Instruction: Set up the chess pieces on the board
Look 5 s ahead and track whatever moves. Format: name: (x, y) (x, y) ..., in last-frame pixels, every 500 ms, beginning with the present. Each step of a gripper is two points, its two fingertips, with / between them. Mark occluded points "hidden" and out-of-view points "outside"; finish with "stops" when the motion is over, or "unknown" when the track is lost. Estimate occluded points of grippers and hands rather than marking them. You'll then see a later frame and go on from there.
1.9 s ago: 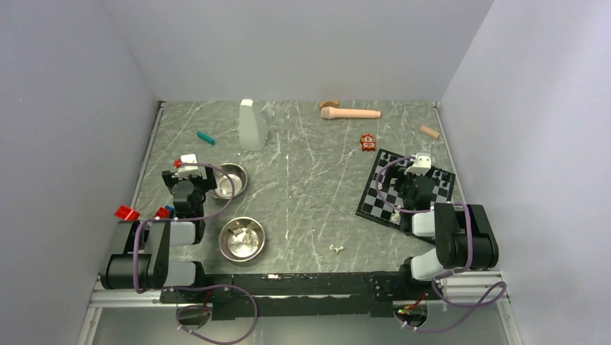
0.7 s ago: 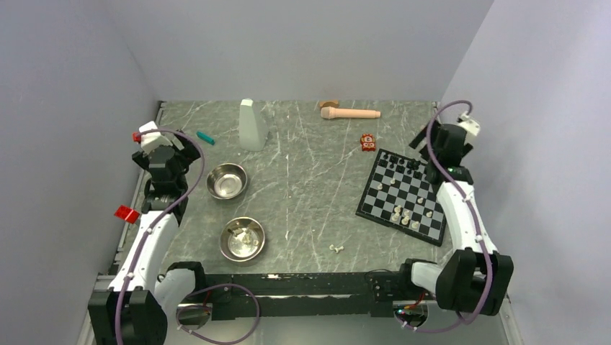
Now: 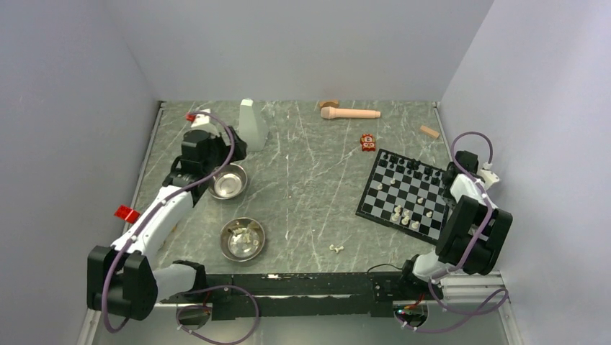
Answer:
black and white chessboard: (407, 195) (407, 195) (399, 192) (391, 188) (381, 184) (364, 179) (349, 181) (332, 187) (318, 193) (311, 197) (310, 197)
small red owl toy: (368, 142) (368, 142) (363, 140) (359, 138) (354, 136) stops
white chess pawn: (429, 213) (429, 213) (421, 209) (414, 204) (404, 199) (388, 194) (374, 194) (358, 200) (343, 205) (336, 207) (335, 207)
white chess pawn: (420, 200) (420, 200) (412, 196) (404, 192) (394, 187) (379, 182) (364, 183) (346, 189) (330, 194) (323, 197) (323, 197)
robot's left gripper: (223, 148)/(245, 144) (262, 151)/(272, 150) (311, 154)/(312, 154) (329, 155)/(329, 155) (327, 169)/(327, 169) (325, 173)/(325, 173) (309, 182)/(309, 182) (292, 192)/(292, 192) (275, 202)/(275, 202) (266, 208)/(266, 208) (265, 209)/(265, 209)
robot's right gripper: (457, 210)/(457, 210) (456, 216)/(456, 216) (452, 208)/(452, 208) (441, 199)/(441, 199) (426, 191)/(426, 191) (408, 185)/(408, 185) (393, 183)/(393, 183) (376, 186)/(376, 186) (360, 191)/(360, 191) (351, 193)/(351, 193) (355, 205)/(356, 205)

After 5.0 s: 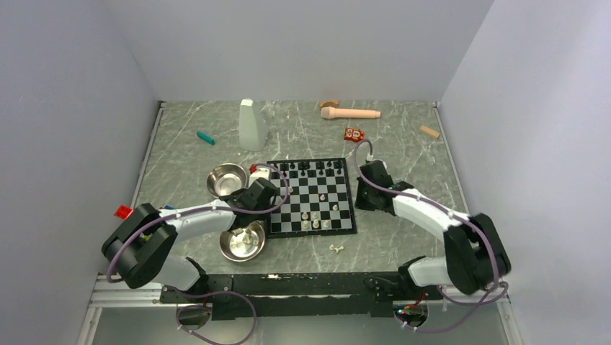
steel bowl with white pieces: (242, 239) (242, 239) (242, 239) (242, 239) (242, 239) (239, 239) (244, 222) (304, 180) (359, 186) (382, 193) (383, 194)
robot's left gripper: (263, 209)/(263, 209) (236, 191)/(237, 190) (214, 198)/(219, 197) (208, 196)/(213, 195) (208, 197)/(214, 195) (208, 196)/(213, 194) (207, 197)/(212, 195) (207, 197)/(212, 195) (210, 194)/(215, 193) stops
robot's right gripper: (356, 204)/(358, 204) (344, 200)/(349, 201) (269, 225)/(279, 223) (258, 234)/(269, 233) (259, 237)/(264, 236) (258, 234)/(259, 234) (262, 221)/(263, 221) (318, 182)/(319, 182) (389, 188)/(390, 188) (397, 205)/(398, 206) (397, 197)/(406, 207)

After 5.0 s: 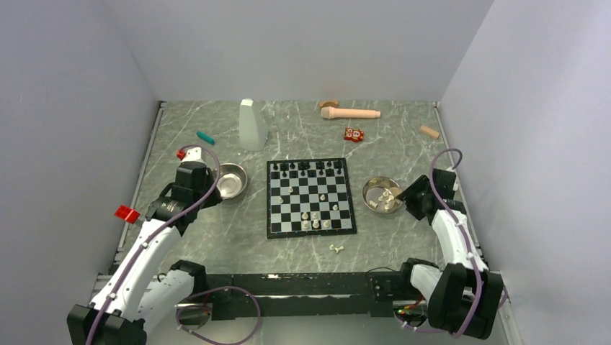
steel bowl with white pieces: (383, 194) (383, 194) (383, 194) (383, 194) (381, 197) (378, 201) stops
empty steel bowl: (227, 181) (227, 181) (227, 181) (227, 181) (235, 181) (240, 179) (242, 177) stops
robot's left gripper: (214, 193)/(218, 192) (224, 183)/(224, 183) (229, 174)/(229, 174) (235, 179)/(235, 179) (247, 176)/(247, 176) (252, 174)/(252, 174) (252, 172)/(253, 171) (248, 160)/(249, 160) (245, 186)/(247, 185) (249, 193)/(251, 193) (255, 199)/(256, 199)
robot's right gripper: (399, 196)/(408, 207) (410, 179)/(416, 184) (394, 187)/(398, 189) (380, 198)/(383, 199) (375, 209)/(377, 210) (370, 215)/(373, 216) (372, 215)/(378, 217) (362, 164)/(366, 166) (346, 144)/(351, 145) (343, 150)/(349, 151) (340, 158)/(346, 159)

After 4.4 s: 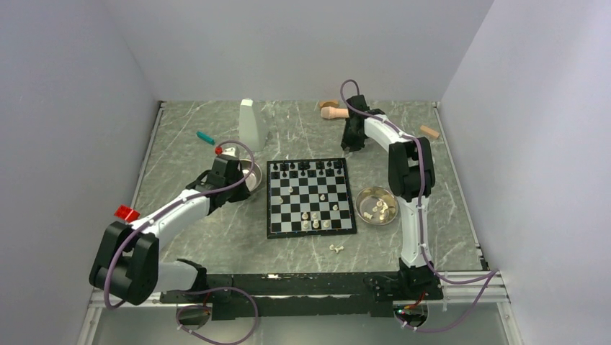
robot's left gripper: (248, 193)/(249, 192) (255, 198)/(256, 198) (256, 201)/(257, 201) (256, 203)/(257, 203) (255, 210)/(255, 210) (261, 218)/(262, 218) (251, 222)/(253, 221) (245, 210)/(249, 210) stops
robot's right gripper: (344, 150)/(349, 151) (340, 157)/(346, 158) (340, 160)/(345, 161) (338, 165)/(344, 166) (338, 158)/(347, 160) (350, 148)/(359, 151) (352, 176)/(362, 177) (331, 219)/(340, 217) (333, 242)/(342, 240) (330, 245)/(338, 243) (330, 246)/(336, 245)

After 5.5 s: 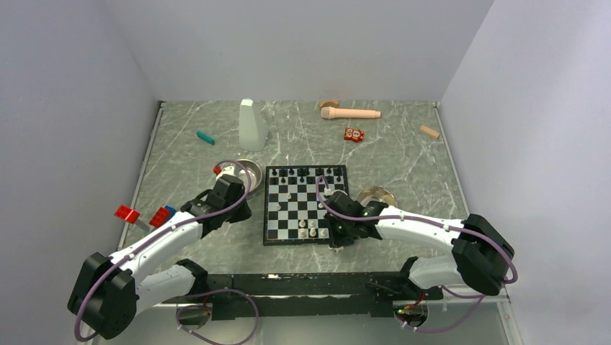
robot's right gripper: (331, 244)/(332, 244) (331, 233)/(333, 233) (346, 218)/(347, 217) (344, 219)/(346, 219) (342, 219)/(344, 218) (342, 219)/(344, 219) (340, 219)/(346, 218) (333, 208)/(341, 207) (331, 211)/(339, 210) stops

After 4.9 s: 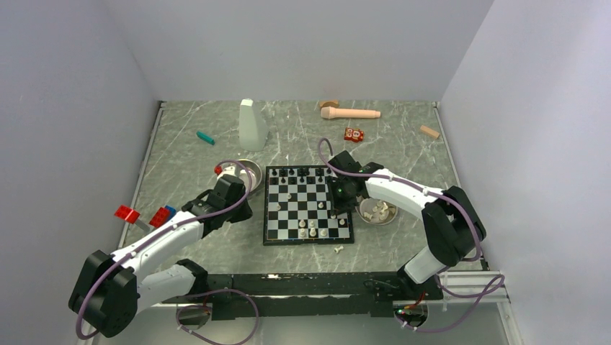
robot's right gripper: (332, 213)/(336, 213) (332, 214)/(334, 213) (330, 216)/(332, 216) (333, 219)/(334, 218) (332, 219)/(334, 219) (331, 220)/(335, 219) (329, 219)/(337, 217) (317, 202)/(326, 200) stops

